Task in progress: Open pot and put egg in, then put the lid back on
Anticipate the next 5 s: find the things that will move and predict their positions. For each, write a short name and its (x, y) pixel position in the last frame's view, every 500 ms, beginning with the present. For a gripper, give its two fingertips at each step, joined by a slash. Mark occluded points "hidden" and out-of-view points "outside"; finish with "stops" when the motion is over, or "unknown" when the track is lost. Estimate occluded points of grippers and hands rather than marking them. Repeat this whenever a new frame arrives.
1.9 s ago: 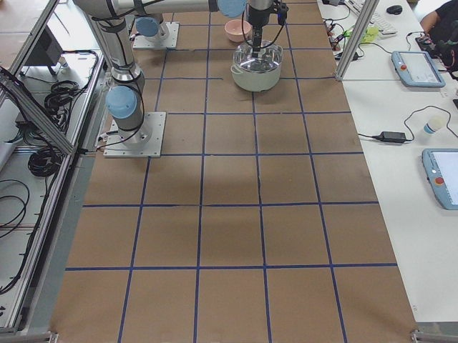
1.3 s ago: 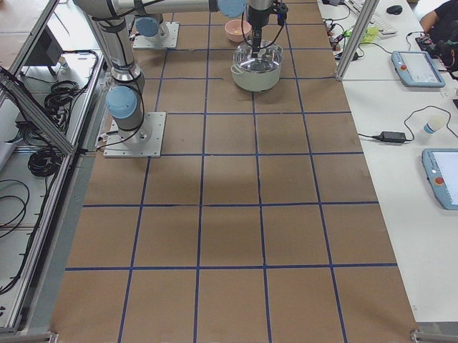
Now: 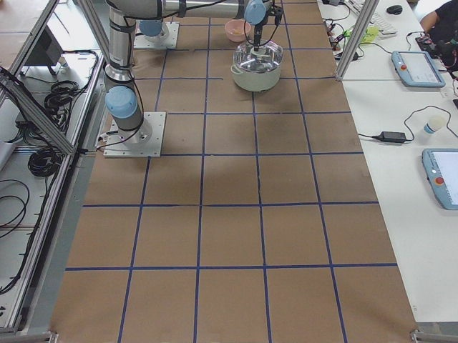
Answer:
glass pot lid: (258, 56) (258, 56) (258, 56) (258, 56) (258, 56) (258, 53) (258, 51) (252, 52) (248, 57) (245, 62) (245, 62)
robot's left gripper: (237, 10)/(237, 19) (239, 13)/(238, 22) (239, 20)/(238, 29) (238, 23)/(237, 32) (238, 23)/(237, 31) (239, 22)/(237, 31) (238, 24)/(236, 33) (237, 26)/(235, 34) stops
robot's right gripper: (258, 39)/(256, 51) (261, 42)/(260, 54) (261, 43)/(261, 55) (260, 45)/(261, 55) (260, 47)/(260, 54) (259, 43)/(259, 50) (261, 39)/(261, 46) (256, 42)/(257, 49) (248, 49)/(250, 57) stops

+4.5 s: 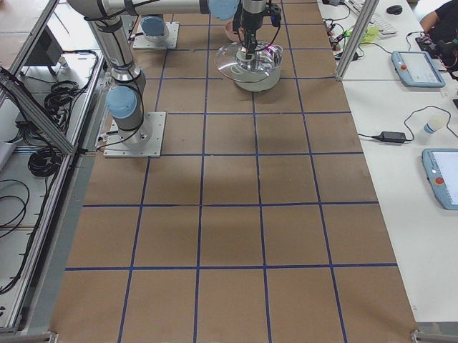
brown egg: hidden hidden hidden hidden hidden hidden hidden hidden (261, 40) (260, 52) (260, 54)
robot's left gripper: (238, 27)/(236, 35) (239, 28)/(237, 36) (238, 31)/(236, 38) (238, 33)/(237, 38) (240, 31)/(239, 35) (243, 24)/(242, 29) (252, 18)/(251, 23) (258, 26)/(257, 31) (261, 39)/(259, 44) (261, 46)/(259, 51) (260, 50)/(259, 56)

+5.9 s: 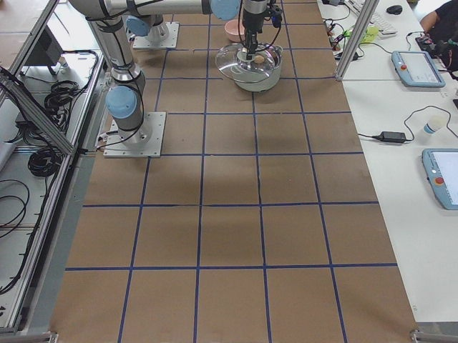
glass pot lid: (245, 62) (251, 59) (257, 55) stops
robot's left gripper: (263, 22)/(261, 32) outside/(248, 2) outside stops
robot's right gripper: (248, 51)/(249, 59) (256, 48)/(258, 56) (260, 44)/(261, 51) (262, 43)/(263, 49) (262, 42)/(262, 48) (261, 43)/(261, 49) stops

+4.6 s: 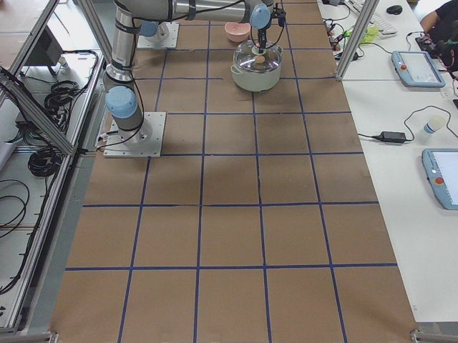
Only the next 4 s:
robot's right gripper: (260, 46)/(261, 53) (260, 46)/(261, 53) (260, 47)/(260, 53) (260, 47)/(260, 53) (260, 42)/(261, 53) (258, 36)/(258, 48) (258, 40)/(257, 54) stops

